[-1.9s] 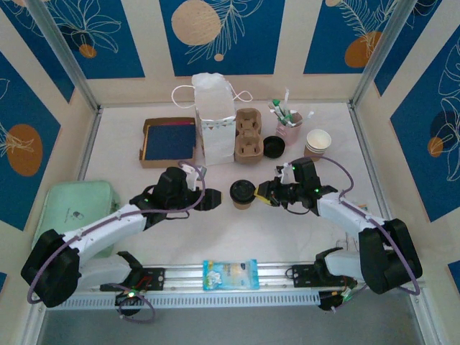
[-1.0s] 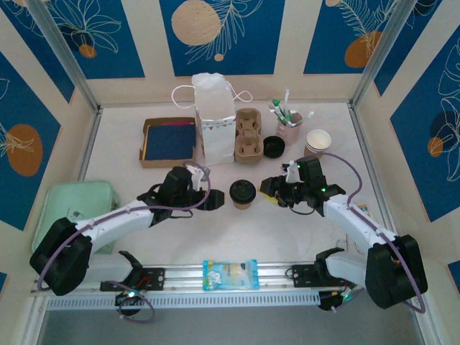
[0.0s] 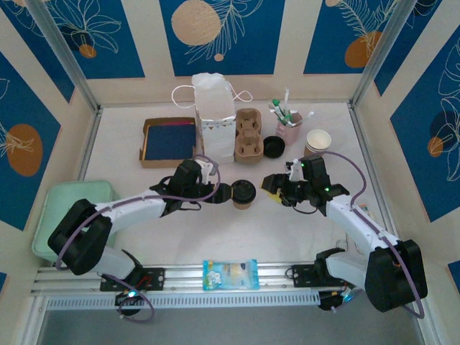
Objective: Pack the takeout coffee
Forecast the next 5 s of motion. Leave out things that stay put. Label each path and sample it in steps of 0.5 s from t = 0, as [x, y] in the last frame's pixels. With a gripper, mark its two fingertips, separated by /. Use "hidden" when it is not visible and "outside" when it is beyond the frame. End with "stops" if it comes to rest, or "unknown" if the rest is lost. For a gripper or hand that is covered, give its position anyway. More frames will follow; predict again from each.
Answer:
robot's left gripper: [218, 190]/[231, 191] [219, 190]/[232, 191] [218, 188]/[232, 190] [223, 185]/[237, 187] [225, 188]/[238, 190] [226, 190]/[237, 192] [229, 189]/[239, 191] [228, 187]/[238, 189] [230, 184]/[240, 186] [232, 181]/[243, 183] [227, 183]/[241, 185]
robot's right gripper: [261, 186]/[270, 194] [262, 185]/[271, 193] [261, 186]/[272, 193] [251, 183]/[265, 189] [251, 186]/[264, 191] [249, 187]/[261, 192] [246, 183]/[256, 189] [252, 185]/[263, 191] [254, 188]/[265, 193] [255, 192]/[267, 197] [258, 196]/[270, 201]

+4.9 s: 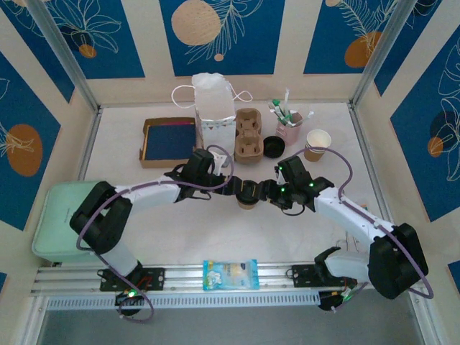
robot's left gripper: [228, 183]/[241, 185] [227, 182]/[240, 185] [226, 184]/[239, 186] [227, 184]/[239, 186] [225, 184]/[239, 186] [223, 175]/[239, 177] [204, 187]/[222, 189] [191, 196]/[209, 197] stops
robot's right gripper: [257, 195]/[270, 200] [258, 196]/[270, 201] [256, 194]/[268, 199] [256, 193]/[268, 198] [260, 187]/[272, 193] [257, 177]/[272, 181] [239, 178]/[266, 176] [236, 189]/[262, 184] [235, 192]/[261, 187] [237, 195]/[260, 191] [239, 194]/[261, 191]

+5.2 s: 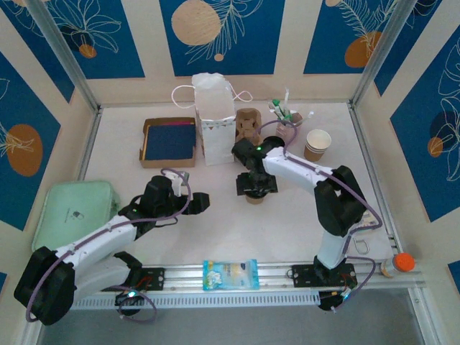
brown paper cup with black lid: [256, 189] [288, 187] [319, 185] [332, 184] stops
robot's right gripper: [247, 193]/[268, 191] [290, 186]/[312, 191] [314, 182]/[335, 191] [323, 181]/[344, 192] [321, 183]/[344, 195] [322, 182]/[345, 195] [325, 180]/[349, 193] [325, 179]/[350, 192] [329, 169]/[355, 183] [310, 163]/[338, 172] [286, 184]/[312, 191]

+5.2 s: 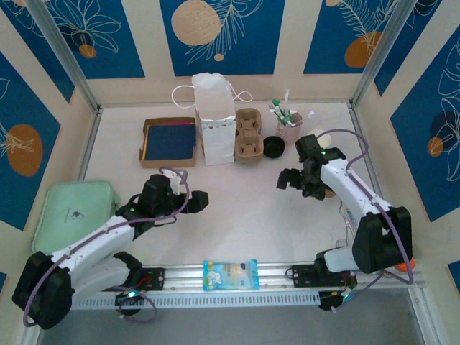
robot's left gripper: [188, 195]/[207, 196] [187, 196]/[206, 197] [187, 196]/[206, 196] [186, 195]/[205, 196] [186, 195]/[205, 195] [180, 195]/[196, 190] [178, 195]/[190, 186] [177, 196]/[189, 188] stops
robot's right gripper: [285, 188]/[311, 195] [290, 191]/[315, 199] [296, 192]/[320, 200] [293, 188]/[317, 195] [279, 172]/[305, 177] [270, 166]/[293, 171] [267, 159]/[283, 162] [261, 151]/[273, 155] [260, 148]/[269, 151] [258, 146]/[264, 148] [261, 147]/[262, 148]

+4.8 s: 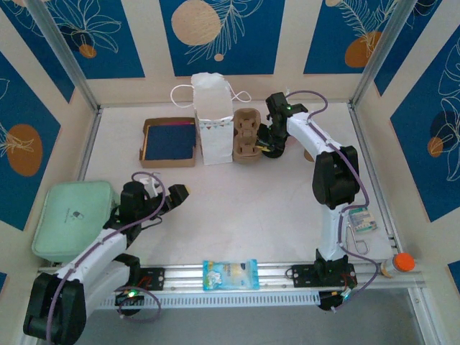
brown pulp cup carrier: [247, 133] [250, 133] [252, 134] [255, 137] [254, 139] [256, 140] [260, 141] stops
stack of pulp cup carriers: [247, 137] [249, 139] [252, 141] [253, 145] stops
robot's right gripper: [260, 147]/[263, 148] [261, 147]/[261, 147] [265, 141]/[265, 141] [268, 146]/[268, 146] [266, 147]/[267, 147] [272, 155]/[272, 155] [274, 157]/[277, 159] [274, 153]/[280, 157] [270, 138]/[283, 142] [258, 138]/[272, 139] [258, 138]/[273, 139]

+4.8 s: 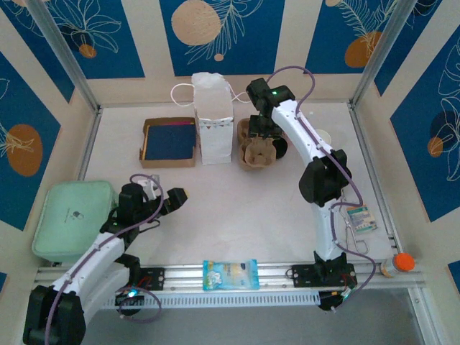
brown pulp cup carrier: [261, 142] [261, 142] [261, 142] [260, 142] [260, 141] [262, 138] [267, 138] stops
white paper bag: [213, 119] [213, 119] [213, 119] [213, 119] [213, 119] [213, 119] [213, 119] [213, 119] [214, 119] [214, 125] [213, 134]
robot's left gripper: [172, 201]/[186, 193] [172, 201]/[186, 193] [172, 201]/[186, 193] [171, 201]/[186, 193] [171, 201]/[185, 194] [170, 200]/[185, 192] [164, 176]/[182, 171] [164, 122]/[184, 118] [178, 91]/[196, 88] [188, 99]/[197, 98] [196, 101]/[198, 101]
robot's right gripper: [257, 136]/[272, 137] [258, 142]/[272, 142] [258, 142]/[271, 142] [257, 143]/[268, 143] [259, 143]/[266, 143] [260, 142]/[267, 142] [266, 141]/[274, 141] [265, 142]/[273, 142] [264, 139]/[272, 140] stops

